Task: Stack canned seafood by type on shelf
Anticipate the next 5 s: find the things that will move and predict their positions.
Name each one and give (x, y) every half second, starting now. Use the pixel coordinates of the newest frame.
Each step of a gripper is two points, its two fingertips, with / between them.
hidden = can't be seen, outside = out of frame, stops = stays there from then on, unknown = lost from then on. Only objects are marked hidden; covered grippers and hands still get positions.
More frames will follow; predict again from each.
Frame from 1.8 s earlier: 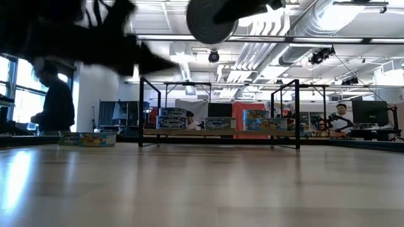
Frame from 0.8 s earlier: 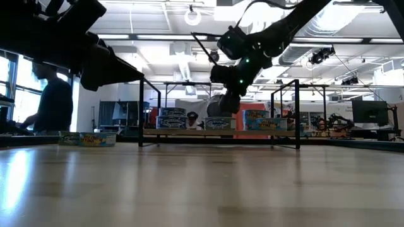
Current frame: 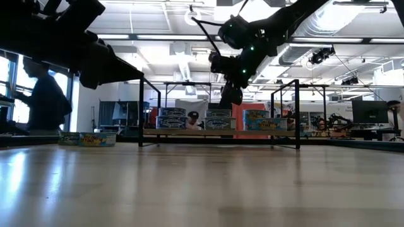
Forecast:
green-label seafood can: (73, 139) (73, 139) (73, 139) (73, 139) (79, 139) (110, 142) (141, 144) (164, 144) (177, 141) (190, 137) (204, 132)
robot's left gripper: (136, 70)/(142, 76) (117, 17)/(123, 12) (117, 37)/(117, 36) (83, 95)/(83, 95) (78, 127)/(78, 127) (40, 135)/(40, 135) (63, 144)/(63, 144) (174, 100)/(174, 100) (167, 128)/(156, 138) (175, 142)/(175, 143) (203, 105)/(203, 105)
robot's right gripper: (220, 106)/(222, 97) (199, 73)/(202, 76) (216, 59)/(219, 61) (214, 64)/(218, 64) (212, 68)/(217, 69) (214, 64)/(218, 67) (222, 62)/(224, 66) (225, 68)/(229, 74) (218, 73)/(226, 78) (226, 73)/(228, 73) (236, 131)/(222, 110)

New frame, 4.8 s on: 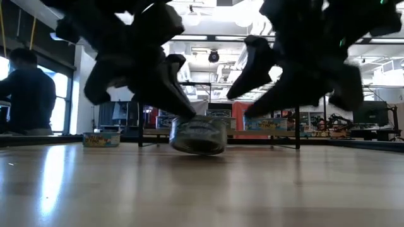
green-label seafood can: (198, 135) (214, 127) (225, 117) (221, 104) (219, 103) (220, 109) stops
teal and yellow tuna can: (102, 140) (102, 140) (102, 140) (102, 140) (102, 140) (102, 140) (102, 140) (102, 140) (103, 140) (105, 140) (146, 146)
robot's left gripper: (193, 116)/(193, 116) (208, 98)/(208, 98) (162, 88)/(162, 88) (103, 76)/(103, 76) (87, 62)/(87, 62) (88, 61)/(88, 61) (80, 62)/(80, 62) (96, 84)/(96, 84) (100, 112)/(100, 112) (94, 138)/(94, 138) (167, 93)/(167, 93)
robot's right gripper: (246, 114)/(229, 98) (216, 143)/(213, 119) (235, 107)/(234, 99) (220, 97)/(219, 91) (223, 110)/(222, 104) (223, 107)/(219, 97) (187, 92)/(190, 97) (193, 73)/(198, 76) (233, 70)/(234, 69) (236, 65)/(236, 64) (232, 72)/(234, 69)

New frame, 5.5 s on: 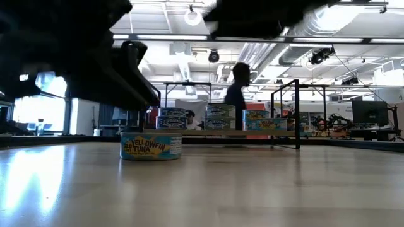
teal and yellow tuna can: (151, 146) (155, 146) (159, 146) (178, 147) (183, 147) (190, 141) (198, 131) (207, 126) (224, 122) (245, 117) (266, 113)
robot's left gripper: (160, 102)/(152, 107) (162, 138)/(158, 142) (146, 129)/(136, 136) (176, 135)/(175, 135) (190, 112)/(189, 112) (186, 143)/(179, 153) (200, 113)/(200, 113) (207, 92)/(207, 92) (159, 121)/(159, 122) (155, 118)/(154, 118) (155, 115)/(154, 115)
robot's right gripper: (207, 26)/(212, 38) outside (216, 33)/(217, 44) (225, 97)/(213, 78) (227, 146)/(213, 118) (231, 133)/(220, 105) (231, 140)/(217, 110) (214, 131)/(209, 107) (250, 82)/(248, 74) (260, 104)/(258, 98) (269, 110)/(267, 105)

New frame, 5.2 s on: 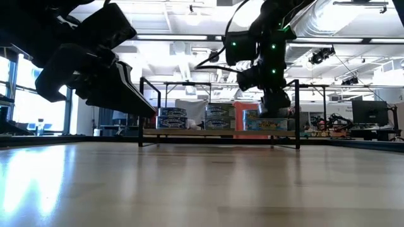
teal and yellow tuna can: (274, 112) (272, 112) (270, 113) (264, 112) stops
dark blue seafood can: hidden hidden hidden hidden hidden hidden hidden (104, 149) (110, 148) (128, 147) (140, 148)
robot's left gripper: (155, 114)/(155, 115) (155, 114)/(154, 115) (160, 107)/(160, 107) (162, 102)/(162, 102) (150, 54)/(150, 53) outside outside (83, 109)/(83, 109) (85, 147)/(85, 147) (90, 132)/(90, 132) (90, 117)/(90, 117)
robot's right gripper: (271, 114)/(269, 106) (268, 114)/(266, 103) (268, 107)/(269, 106) (261, 111)/(261, 111) (239, 86)/(239, 86) (218, 86)/(218, 86) (201, 83)/(201, 83) (200, 117)/(200, 117) (147, 149)/(147, 149) (170, 165)/(170, 165) (177, 166)/(177, 166)

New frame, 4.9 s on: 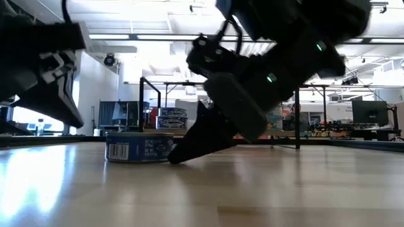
dark blue seafood can: (140, 148) (140, 148) (140, 148) (138, 139) (130, 124) (132, 117) (145, 126) (145, 124) (150, 126) (148, 126) (138, 127)
robot's left gripper: (82, 125)/(82, 125) (133, 115)/(127, 121) (138, 137)/(133, 139) (130, 124)/(130, 124) (126, 94)/(126, 94) (126, 84)/(126, 84) (139, 57)/(131, 56) (156, 93)/(145, 106) (147, 107)/(140, 116) (137, 119)/(132, 124) (119, 125)/(114, 129)
robot's right gripper: (175, 166)/(175, 166) (179, 151)/(179, 151) (199, 124)/(199, 124) (201, 142)/(187, 121) (170, 140)/(166, 111) (147, 122)/(147, 110) (156, 122)/(159, 117) (153, 115)/(157, 111) (150, 114)/(155, 110) (170, 80)/(172, 80) (174, 103)/(177, 105)

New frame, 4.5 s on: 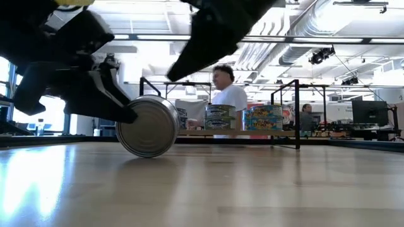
dark blue seafood can: (148, 126) (138, 127) (132, 127) (139, 126) (159, 104) (176, 78) (175, 98) (174, 109) stops
robot's left gripper: (137, 119)/(132, 124) (119, 125)/(114, 129) (120, 125)/(114, 129) (121, 126)/(112, 132) (118, 132)/(110, 138) (118, 132)/(110, 137) (118, 132)/(110, 137) (118, 132)/(110, 137) (118, 132)/(110, 137) (118, 131)/(111, 135) (130, 100)/(125, 96)
robot's right gripper: (170, 80)/(172, 80) (174, 103)/(177, 105) (146, 106)/(151, 103) (140, 111)/(143, 109) (170, 82)/(173, 77) (177, 75)/(178, 68) (176, 105)/(176, 98) (174, 109)/(174, 98) (158, 80)/(163, 73) (219, 57)/(217, 59) (321, 41)/(316, 47)

